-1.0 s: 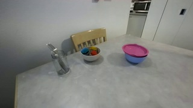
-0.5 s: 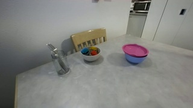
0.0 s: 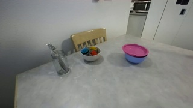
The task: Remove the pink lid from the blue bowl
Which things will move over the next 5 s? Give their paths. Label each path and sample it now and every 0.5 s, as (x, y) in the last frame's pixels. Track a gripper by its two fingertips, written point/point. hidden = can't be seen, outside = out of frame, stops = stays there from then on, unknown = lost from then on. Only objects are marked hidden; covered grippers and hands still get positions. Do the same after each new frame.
pink plastic lid: (135, 50) (135, 50) (135, 50) (135, 50) (135, 50) (135, 50) (135, 50) (136, 50) (138, 51) (140, 51) (141, 50)
gripper: (178, 3)/(184, 4) (162, 16)/(168, 18) (159, 20)/(164, 22) (152, 24)/(154, 27) (140, 35)/(133, 39) (135, 45)/(126, 50) (133, 50)/(124, 55) (133, 52)/(126, 56) (132, 53)/(128, 56) (132, 54)/(131, 55) (131, 54)/(130, 54)

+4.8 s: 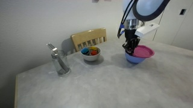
pink plastic lid: (141, 51) (141, 48) (146, 42) (149, 39) (150, 38) (151, 37) (148, 42) (144, 47) stops
gripper: (132, 54)/(131, 55) (132, 51)/(131, 52) (136, 46)/(135, 46) (143, 38)/(142, 39) (149, 35)/(148, 35) (149, 37)/(148, 37) (143, 46)/(143, 47) (142, 51)/(141, 51) (142, 46)/(141, 49) (148, 35)/(149, 38) (155, 28)/(160, 30)

